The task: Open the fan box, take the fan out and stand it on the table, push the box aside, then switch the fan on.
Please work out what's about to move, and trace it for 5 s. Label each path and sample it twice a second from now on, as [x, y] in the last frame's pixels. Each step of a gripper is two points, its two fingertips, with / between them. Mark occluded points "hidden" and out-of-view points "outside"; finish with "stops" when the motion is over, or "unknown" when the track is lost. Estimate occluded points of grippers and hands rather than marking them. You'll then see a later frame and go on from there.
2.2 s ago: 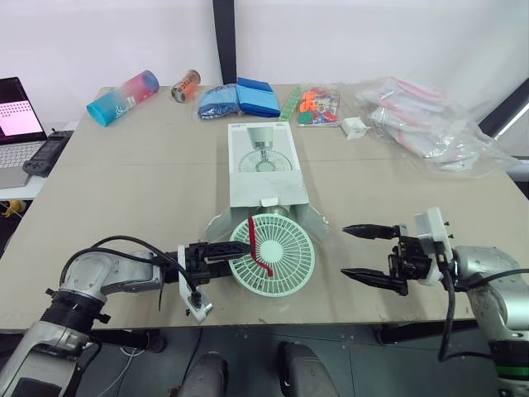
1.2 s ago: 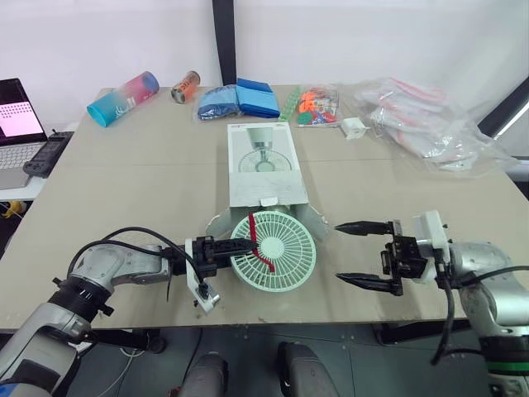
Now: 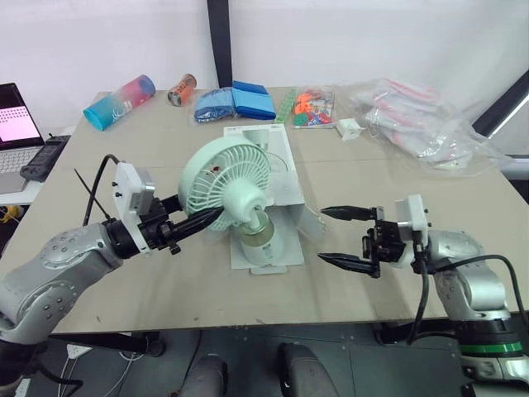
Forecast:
mint green desk fan: [236, 194] [159, 177] [102, 174] [98, 174] [103, 171] stops
white cardboard fan box: [262, 185] [241, 181] [235, 179] stops
left gripper: [207, 189]/[224, 208] [131, 181]/[160, 189] [75, 183]/[107, 186] [68, 177]/[100, 183] [72, 171]/[106, 178] [69, 167]/[108, 176] [51, 141]/[91, 159] [112, 127]/[157, 160] [163, 194]/[195, 224] [197, 233]/[221, 261] [204, 231]/[228, 260]
right gripper: [320, 210]/[317, 255] [310, 213]/[308, 255] [305, 217]/[306, 259] [304, 218]/[304, 260] [304, 217]/[302, 258] [302, 218]/[300, 260] [301, 219]/[299, 261] [298, 216]/[295, 256] [271, 202]/[255, 236] [252, 195]/[230, 222] [257, 196]/[238, 214]

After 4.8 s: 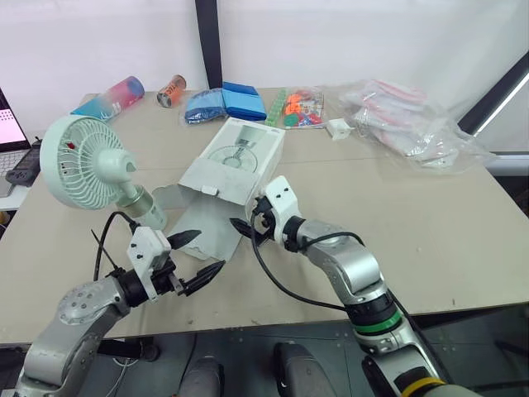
white cardboard fan box: [230, 179] [233, 176] [234, 179] [231, 178] [264, 176] [313, 174] [368, 177] [382, 182] [389, 185] [393, 186] [394, 186]
left gripper: [202, 231]/[226, 261] [207, 230]/[231, 259] [211, 225]/[236, 254] [217, 225]/[241, 254] [219, 224]/[243, 254] [222, 222]/[246, 251] [226, 216]/[249, 246] [239, 222]/[258, 256] [254, 232]/[267, 273] [253, 229]/[267, 269] [231, 218]/[252, 249]
right gripper: [250, 197]/[229, 218] [266, 193]/[252, 208] [277, 189]/[266, 197] [274, 190]/[269, 193] [310, 187]/[307, 189] [356, 187]/[353, 190] [405, 200]/[402, 202] [419, 205]/[415, 207] [428, 207]/[425, 209] [463, 195]/[436, 207] [403, 189]/[374, 215]

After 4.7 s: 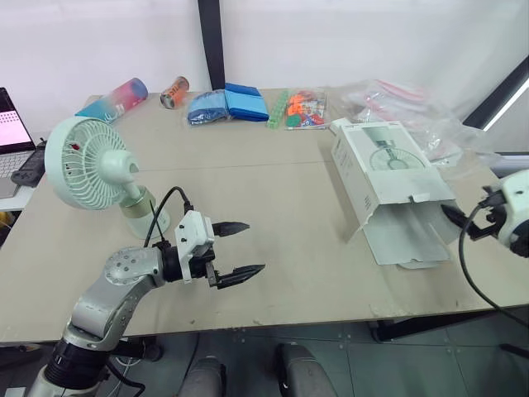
mint green desk fan: [104, 170] [104, 170] [104, 170] [104, 170] [104, 170] [104, 170] [104, 170] [104, 170] [104, 170] [106, 170] [141, 167]
left gripper: [250, 226]/[265, 265] [218, 213]/[243, 238] [176, 216]/[210, 229] [129, 229]/[170, 231] [108, 219]/[150, 221] [88, 209]/[130, 211] [67, 199]/[110, 201] [73, 187]/[117, 187] [79, 184]/[122, 184] [84, 180]/[118, 182] [121, 175]/[148, 178]
right gripper: [483, 187]/[441, 205] [350, 190]/[330, 221] [290, 196]/[278, 230] [278, 202]/[264, 235] [276, 202]/[263, 236] [274, 201]/[263, 238] [272, 201]/[263, 239] [274, 200]/[264, 238] [276, 202]/[266, 239] [277, 203]/[266, 240] [277, 194]/[263, 229]

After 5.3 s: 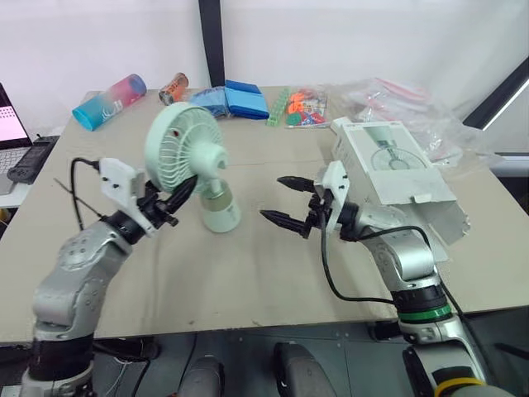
mint green desk fan: [193, 162] [240, 162] [246, 165] [245, 165] [245, 165] [246, 165] [247, 164] [247, 163] [249, 163] [256, 170] [259, 203]
left gripper: [171, 170]/[198, 175] [218, 168]/[243, 177] [226, 170]/[249, 179] [225, 168]/[248, 178] [225, 168]/[248, 177] [226, 168]/[248, 177] [228, 168]/[249, 177] [225, 166]/[254, 178] [216, 163]/[255, 181] [199, 167]/[224, 189] [198, 200]/[216, 223]
right gripper: [277, 179]/[260, 211] [271, 167]/[246, 193] [268, 171]/[248, 191] [270, 175]/[251, 193] [269, 178]/[252, 194] [268, 179]/[252, 192] [267, 180]/[254, 189] [266, 180]/[255, 188] [267, 180]/[257, 188] [271, 186]/[262, 194] [270, 218]/[267, 227]

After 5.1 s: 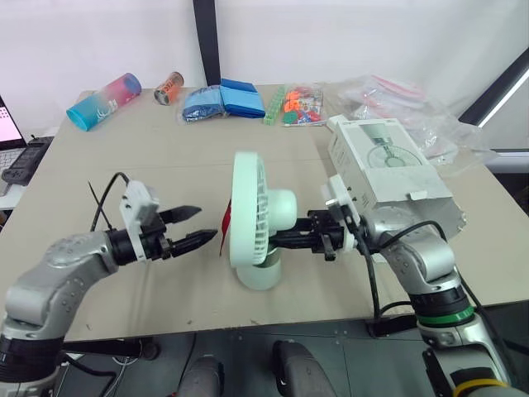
mint green desk fan: [258, 218] [263, 238] [261, 244] [261, 244] [261, 244] [261, 244] [261, 244] [262, 243] [263, 243] [263, 228] [258, 184]
left gripper: [202, 209]/[218, 231] [226, 256]/[228, 260] [245, 265]/[246, 268] [249, 262]/[250, 265] [250, 264]/[251, 267] [250, 265]/[251, 268] [250, 265]/[250, 269] [231, 265]/[232, 268] [222, 258]/[228, 276] [221, 240]/[235, 273] [218, 234]/[236, 269]
right gripper: [269, 232]/[266, 240] [273, 249]/[269, 259] [273, 252]/[269, 263] [273, 252]/[269, 263] [273, 252]/[269, 263] [273, 252]/[269, 263] [273, 252]/[269, 263] [273, 252]/[270, 263] [274, 252]/[271, 263] [273, 239]/[270, 250] [268, 198]/[265, 207]

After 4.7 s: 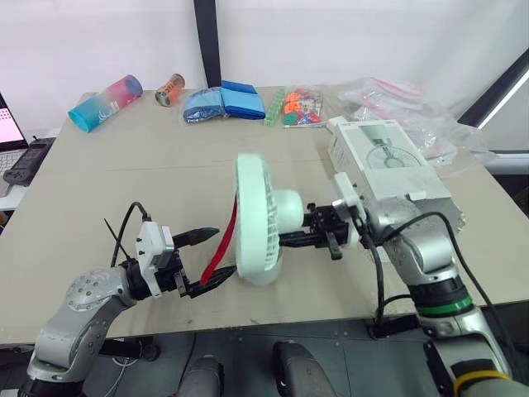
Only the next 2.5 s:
mint green desk fan: [263, 218] [255, 161] [246, 176] stops
left gripper: [220, 230]/[237, 266] [217, 237]/[235, 271] [214, 233]/[233, 267] [213, 229]/[233, 264] [207, 225]/[230, 254] [210, 245]/[234, 267]
right gripper: [273, 231]/[269, 241] [264, 176]/[261, 185] [258, 187]/[254, 195] [261, 175]/[259, 208] [293, 191]/[292, 226] [297, 218]/[277, 243]

